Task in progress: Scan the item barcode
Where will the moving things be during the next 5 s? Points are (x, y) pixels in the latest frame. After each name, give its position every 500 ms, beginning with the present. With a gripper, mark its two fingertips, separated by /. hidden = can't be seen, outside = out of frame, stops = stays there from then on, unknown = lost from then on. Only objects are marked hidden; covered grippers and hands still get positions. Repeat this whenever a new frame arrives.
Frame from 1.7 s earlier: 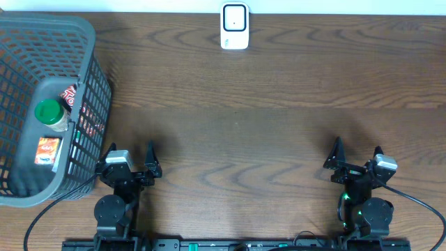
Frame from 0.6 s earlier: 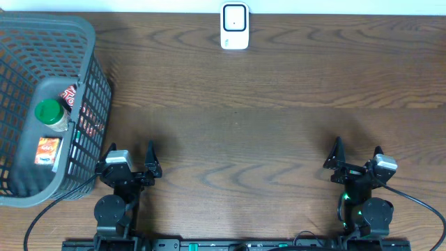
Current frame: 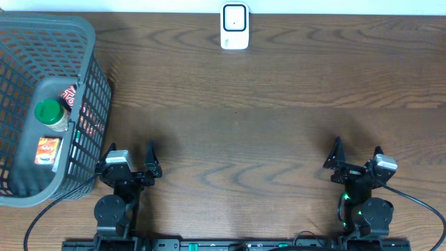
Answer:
robot's left gripper: (117, 145)/(150, 142) (117, 145)/(150, 142) (117, 145)/(150, 142) (117, 145)/(150, 142) (117, 145)/(150, 142) (117, 145)/(150, 142) (117, 145)/(150, 142) (117, 145)/(150, 142) (117, 144)/(150, 142) (141, 143)/(173, 150) (143, 123)/(176, 133)

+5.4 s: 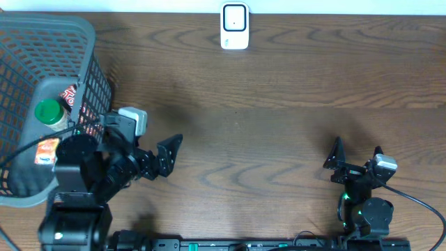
robot's left gripper: (149, 124)/(181, 135) (68, 82)/(114, 71) outside/(19, 72) (15, 109)/(37, 81) (32, 121)/(52, 96) (41, 130)/(59, 105) (46, 133)/(64, 109) (51, 128)/(64, 111) (18, 108)/(32, 85) (66, 65)/(86, 44) (202, 87)/(227, 85)

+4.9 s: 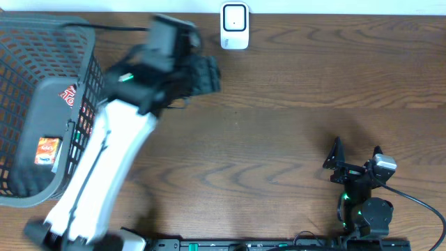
white jar with green lid: hidden (224, 109) (223, 121) (223, 126) stops
white and green box: (68, 149) (68, 149) (68, 149) (68, 149) (68, 149) hidden hidden hidden hidden (81, 156) (81, 156)
robot's left gripper: (193, 78)/(218, 74) (215, 109)/(237, 112) (209, 129)/(238, 134) (189, 57)/(231, 67) outside/(12, 85) (19, 145)/(47, 113) (45, 162)/(76, 139) (42, 158)/(73, 136) (51, 161)/(80, 141) (58, 165)/(86, 144) (73, 168)/(97, 145)

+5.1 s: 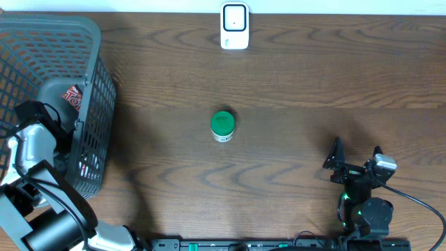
white and green box: (81, 156) (81, 156) (83, 145) (85, 135) stops
robot's left gripper: (73, 169)/(98, 146) (86, 165)/(95, 157) (77, 126)/(83, 119) (41, 85)/(56, 72) (36, 118)/(59, 88) (46, 130)/(68, 102) (56, 141)/(78, 114) (77, 146)/(99, 122) (88, 142)/(95, 134) (23, 116)/(40, 94) (56, 144)/(79, 117)

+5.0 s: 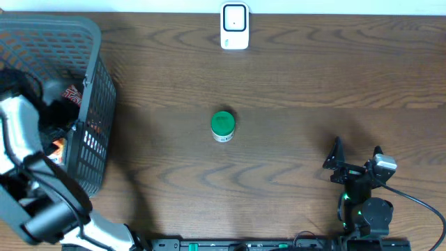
white jar with green lid: (223, 126) (223, 126) (223, 126) (223, 126) (223, 126) (223, 126) (223, 126) (226, 126) (232, 127) stops
white and green box: (85, 135) (85, 135) (69, 124) (57, 102) (149, 84) (197, 101) (198, 118) (197, 128) stops
robot's left gripper: (59, 144)/(82, 118) (88, 139)/(95, 131) (67, 124)/(70, 121) (41, 87)/(46, 81) (161, 81)/(163, 79) (199, 104)/(201, 103) (200, 120)/(202, 119) (197, 128)/(211, 128) (156, 110)/(182, 109) (168, 110)/(174, 109) (42, 74)/(89, 54)

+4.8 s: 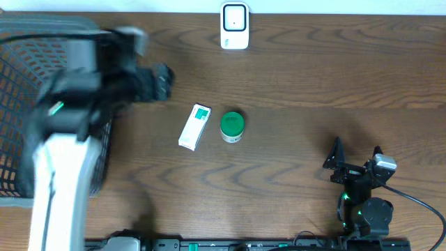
small orange box: hidden (54, 151) (54, 151) (54, 151) (54, 151) (56, 149) (56, 145) (60, 121) (105, 96) hidden hidden
robot's left gripper: (130, 71)/(168, 70) (16, 150)/(31, 108) (43, 166)/(44, 132) (48, 164)/(49, 133) (47, 162)/(51, 131) (53, 163)/(58, 136) (53, 157)/(57, 141) (21, 120)/(24, 97) (114, 109)/(126, 93) (177, 134)/(191, 120) (205, 159)/(210, 140)

